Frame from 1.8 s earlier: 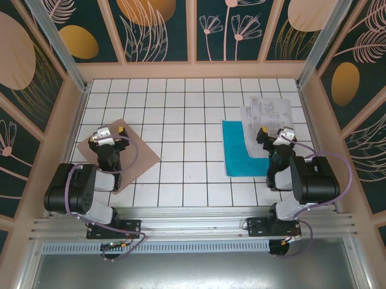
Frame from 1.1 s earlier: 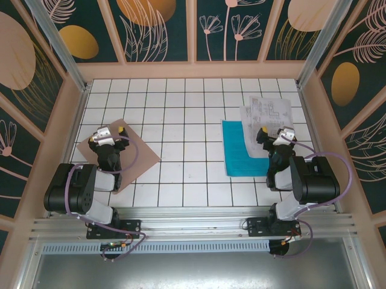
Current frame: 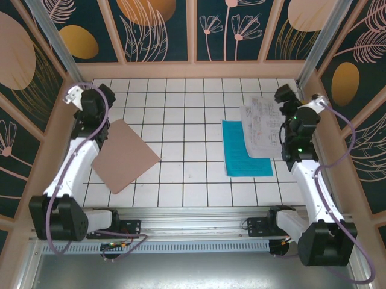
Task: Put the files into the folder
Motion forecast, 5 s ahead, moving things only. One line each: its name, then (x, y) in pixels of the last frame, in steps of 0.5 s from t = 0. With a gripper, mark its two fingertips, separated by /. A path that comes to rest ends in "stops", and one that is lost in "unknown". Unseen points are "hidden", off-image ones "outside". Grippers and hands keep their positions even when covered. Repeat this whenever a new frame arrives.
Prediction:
pink folder with metal clip: (119, 155) (130, 152) (141, 149) (156, 145) (180, 142) (183, 143) (180, 144) (172, 137) stops
robot's left gripper: (84, 107)/(100, 90) (117, 144)/(128, 135) (131, 143)/(138, 138) (160, 138)/(168, 135) (188, 136)/(196, 134) (185, 134)/(194, 129) (182, 168)/(192, 162) (161, 158)/(172, 154) (163, 150)/(174, 144) (162, 159)/(173, 152) (158, 165)/(169, 156)
robot's right gripper: (287, 86)/(301, 101) (227, 117)/(239, 125) (222, 120)/(235, 128) (224, 126)/(236, 134) (225, 132)/(236, 141) (222, 133)/(234, 142) (217, 135)/(228, 143) (199, 137)/(210, 144) (186, 135)/(197, 141) stops

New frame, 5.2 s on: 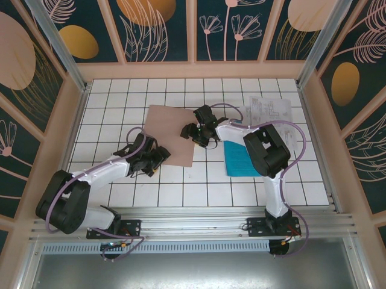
robot's left gripper: (158, 167)/(168, 156) (161, 165)/(167, 155) (162, 164)/(167, 154) (158, 165)/(163, 155) (160, 160)/(163, 152) (154, 162)/(159, 152) (152, 160)/(156, 151) (153, 157)/(156, 150) (156, 155)/(158, 152) (158, 149)/(158, 149) (159, 152)/(160, 152)

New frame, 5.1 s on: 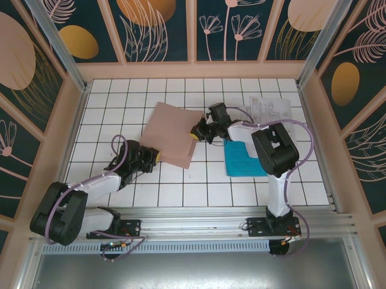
pink folder with metal clip: (172, 134) (172, 134) (173, 133) (175, 132) (175, 131) (175, 131) (169, 132) (160, 133) (155, 135) (158, 138) (160, 139)
robot's left gripper: (159, 154)/(159, 152) (170, 133)/(179, 128) (181, 140)/(193, 146) (183, 140)/(183, 141) (178, 135)/(179, 136) (176, 135)/(176, 135) (150, 129)/(154, 129) (109, 140)/(122, 133) (94, 126)/(111, 111) (145, 133)/(159, 129) (157, 137)/(172, 137)
robot's right gripper: (191, 134)/(191, 134) (191, 133)/(191, 133) (191, 128)/(191, 129) (190, 128)/(190, 128) (210, 106)/(216, 114) (192, 137)/(196, 140) (191, 138)/(195, 141) (193, 139)/(197, 142) (196, 138)/(200, 141) (194, 135)/(201, 140) (222, 129)/(229, 135)

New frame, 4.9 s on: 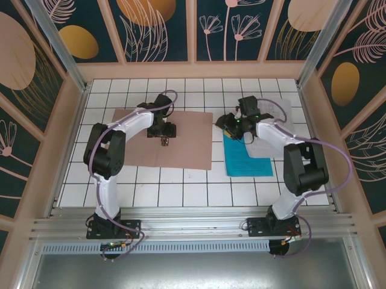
pink folder with metal clip: (159, 138) (163, 140) (168, 141) (178, 143) (188, 144) (191, 144) (192, 144) (192, 144) stops
blue paper file: (247, 149) (247, 149) (247, 149) (246, 148) (244, 147) (245, 147) (244, 148) (239, 148) (232, 150) (226, 151) (226, 151)
white printed sheet: (273, 124) (273, 124) (273, 124) (273, 124) (272, 123) (272, 123) (268, 123) (260, 123) (251, 124) (245, 125) (245, 125)
white printed sheet: (267, 132) (267, 132) (267, 132) (266, 132) (266, 131) (266, 131) (262, 131) (253, 130) (245, 132) (238, 133) (238, 133)
robot's left gripper: (156, 135)/(171, 135) (164, 140)/(178, 142) (169, 142)/(183, 144) (177, 144)/(191, 145) (190, 145)/(203, 144) (194, 145)/(206, 144) (195, 145)/(207, 143) (193, 145)/(205, 141) (191, 146)/(203, 142) (200, 134)/(208, 131) (221, 131)/(227, 129)
robot's right gripper: (217, 126)/(224, 132) (236, 142)/(243, 149) (252, 149)/(259, 157) (252, 157)/(259, 166) (253, 153)/(260, 161) (273, 144)/(278, 152) (269, 143)/(275, 151) (252, 144)/(259, 152) (243, 145)/(249, 153) (256, 133)/(261, 142) (261, 127)/(266, 135)

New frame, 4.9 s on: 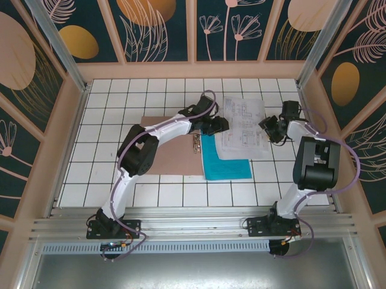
white printed sheet: (245, 125) (245, 125) (245, 124) (239, 119) (217, 119) (196, 129) (184, 136) stops
robot's left gripper: (220, 130)/(227, 128) (221, 134)/(228, 132) (225, 135)/(225, 135) (229, 122)/(229, 122) (207, 126)/(207, 126) (181, 133)/(181, 133) (165, 145)/(165, 145) (164, 148)/(164, 148) (164, 148)/(164, 148) stops
robot's right gripper: (261, 127)/(267, 135) (258, 130)/(264, 138) (258, 130)/(263, 138) (263, 115)/(270, 124) (251, 116)/(259, 124) (228, 126)/(236, 133) (204, 133)/(213, 139) (194, 139)/(203, 144) (194, 140)/(203, 144) (195, 140)/(204, 145) (193, 140)/(200, 144)

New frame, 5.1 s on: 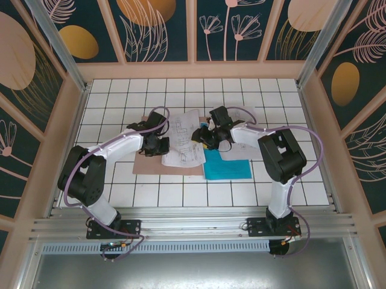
white printed sheet: (183, 139) (183, 142) (184, 142) (191, 123) (188, 119) (186, 125) (188, 125) (184, 127) (179, 132) (173, 138) (169, 138)
robot's left gripper: (164, 151)/(164, 151) (164, 155)/(164, 155) (162, 156)/(166, 155) (137, 154)/(151, 141) (131, 169)/(141, 151) (133, 167)/(142, 149) stops
robot's right gripper: (193, 141)/(199, 145) (192, 146)/(197, 149) (196, 148)/(197, 149) (200, 131)/(200, 131) (197, 127)/(197, 127) (195, 133)/(195, 133) (196, 134)/(196, 134) (193, 136)/(193, 136) (189, 139)/(189, 139) (184, 143)/(184, 143) (178, 146)/(178, 146)

